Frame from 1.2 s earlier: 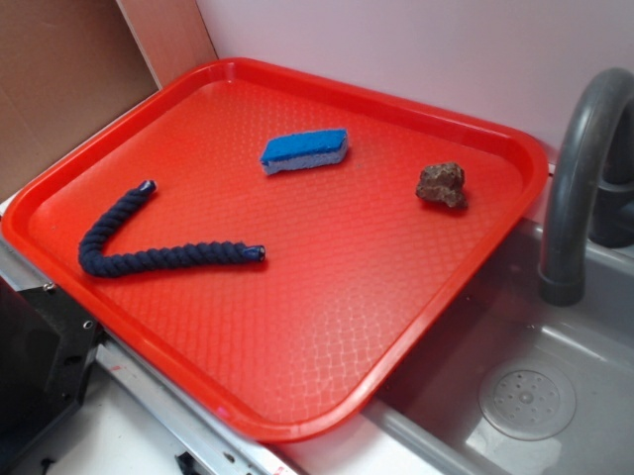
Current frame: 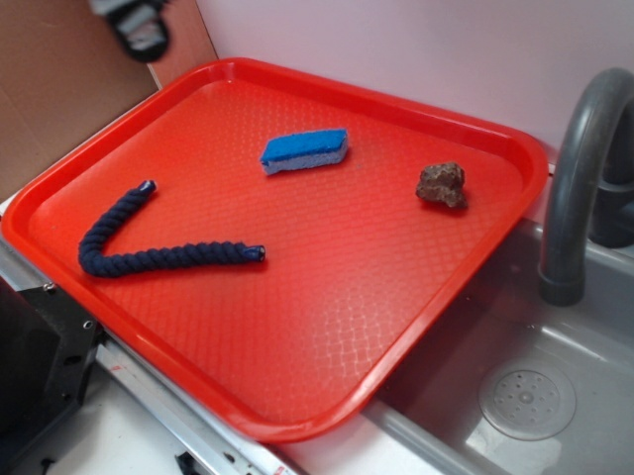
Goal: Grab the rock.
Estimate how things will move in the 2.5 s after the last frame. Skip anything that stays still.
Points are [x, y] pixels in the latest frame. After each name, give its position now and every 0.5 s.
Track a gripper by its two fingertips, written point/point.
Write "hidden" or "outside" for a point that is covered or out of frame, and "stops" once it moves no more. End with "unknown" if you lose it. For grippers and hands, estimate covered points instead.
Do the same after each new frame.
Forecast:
robot's right gripper: [166, 5]/[186, 51] [330, 53]/[336, 115] [405, 112]/[409, 172] [443, 172]/[447, 227] [456, 182]/[462, 223] [260, 97]/[285, 129]

